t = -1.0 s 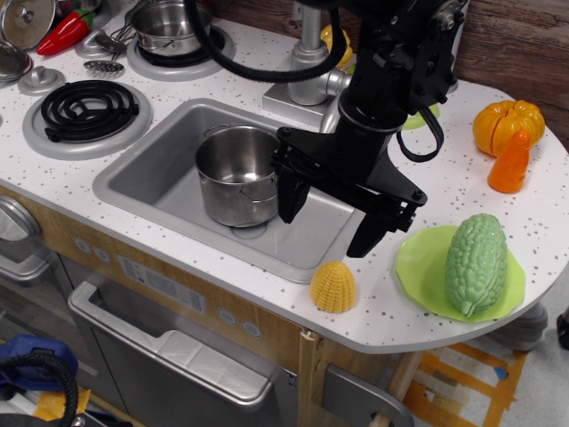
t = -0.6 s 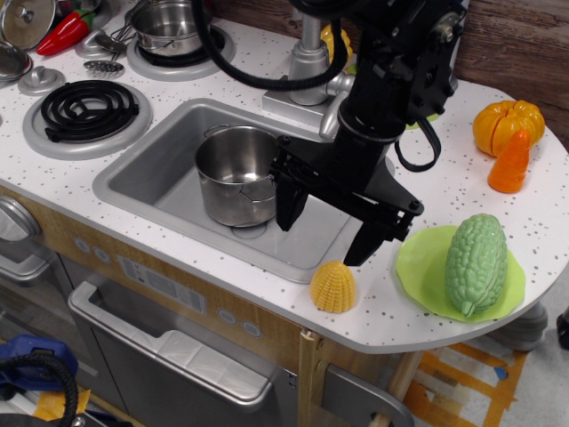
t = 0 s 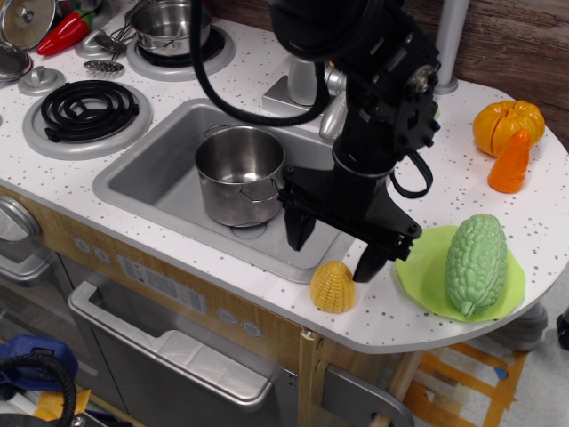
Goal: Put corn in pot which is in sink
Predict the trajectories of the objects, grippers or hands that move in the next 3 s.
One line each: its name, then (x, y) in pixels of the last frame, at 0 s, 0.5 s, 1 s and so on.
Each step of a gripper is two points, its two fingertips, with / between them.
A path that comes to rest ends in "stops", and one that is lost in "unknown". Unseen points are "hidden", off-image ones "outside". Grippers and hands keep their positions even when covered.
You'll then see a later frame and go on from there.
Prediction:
yellow toy corn: (333, 287) (333, 287) (333, 286) (312, 246) (278, 179) (254, 166) (235, 164)
black gripper: (296, 248)/(359, 280) (301, 268)/(360, 294) (308, 281)/(358, 301) (290, 239)/(335, 261) (260, 168)/(299, 196) (238, 152)/(269, 177) (222, 143)/(245, 165)

